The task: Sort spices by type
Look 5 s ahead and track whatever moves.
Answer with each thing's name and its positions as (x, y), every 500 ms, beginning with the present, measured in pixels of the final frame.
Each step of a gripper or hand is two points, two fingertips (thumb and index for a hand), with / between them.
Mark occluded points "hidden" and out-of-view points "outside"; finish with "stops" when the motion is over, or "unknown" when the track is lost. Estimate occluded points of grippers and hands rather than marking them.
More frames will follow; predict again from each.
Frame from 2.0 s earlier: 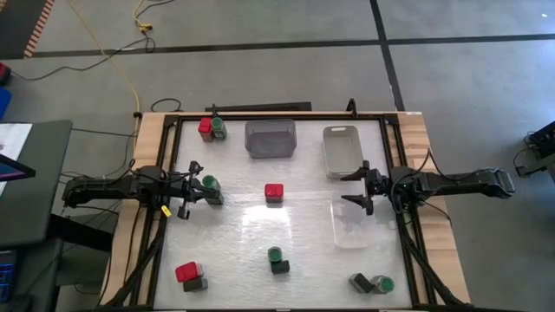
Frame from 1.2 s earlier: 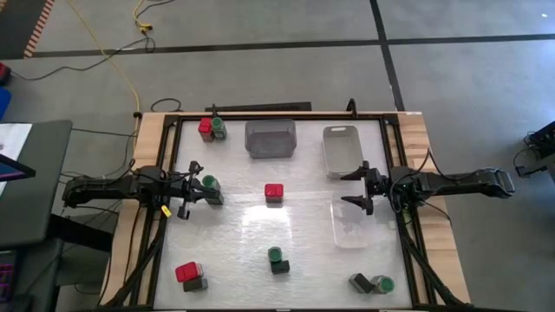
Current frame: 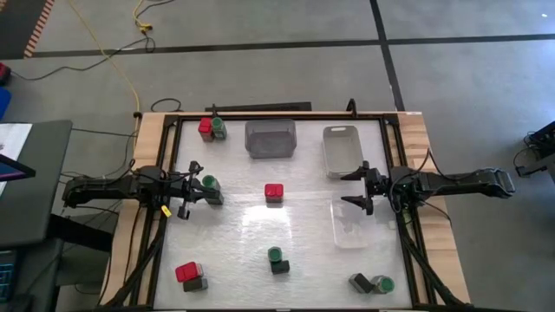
red-lidded spice tin: (274, 193) (274, 193) (274, 193) (274, 193) (274, 193) (274, 193) (274, 193) (274, 192) (274, 188) (274, 184) (299, 163)
robot's right gripper: (341, 197)/(341, 179) (341, 198)/(341, 179) (340, 190)/(341, 171) (319, 177)/(323, 157) (287, 178)/(290, 158) (268, 194)/(268, 173) (269, 197)/(269, 177) (273, 196)/(274, 177) (274, 193)/(274, 180) (274, 191)/(274, 178) (302, 151)/(303, 138)

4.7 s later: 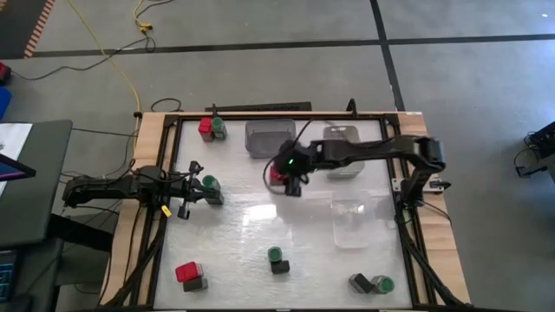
red-lidded spice tin: (277, 177) (314, 154) (343, 135) (343, 137) stops
robot's right gripper: (278, 179)/(279, 166) (320, 138)/(322, 125) (344, 138)/(346, 126) (339, 144)/(339, 132) (340, 142)/(340, 130) stops

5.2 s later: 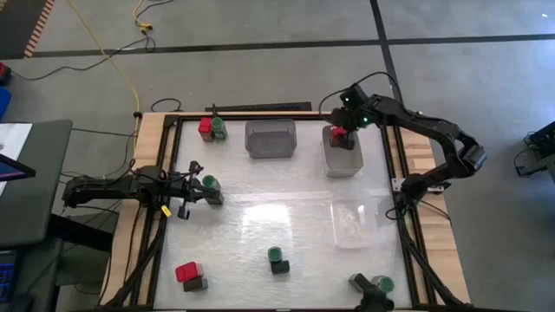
robot's left gripper: (216, 195)/(216, 195) (216, 195)/(216, 195) (216, 195)/(216, 195) (216, 195)/(216, 195) (216, 195)/(216, 195) (216, 195)/(216, 195) (217, 175)/(217, 179) (216, 169)/(217, 183) (209, 159)/(212, 171) (215, 168)/(217, 181) (213, 172)/(213, 184)
robot's right gripper: (333, 138)/(335, 124) (330, 143)/(335, 130) (332, 135)/(340, 121) (340, 147)/(351, 134) (337, 184)/(348, 171) (328, 200)/(337, 185) (323, 195)/(333, 181) stops

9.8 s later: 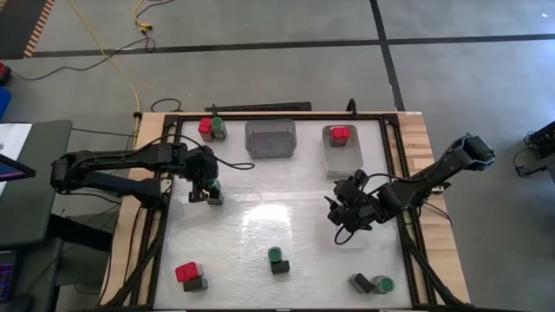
green-lidded spice jar: (212, 185) (222, 166) (247, 143) (263, 134) (264, 133) (262, 133) stops
hand on the left: outside outside outside (245, 309)/(239, 298) (231, 307)/(219, 300) (226, 307)/(213, 300) (224, 307)/(212, 300) (223, 307)/(211, 300) (223, 307)/(210, 299) (222, 307)/(209, 298) (221, 307)/(206, 297)
robot's left gripper: (213, 174)/(213, 185) (220, 156)/(221, 167) (247, 132)/(247, 143) (267, 122)/(266, 132) (266, 121)/(265, 131) (261, 126)/(261, 135) stops

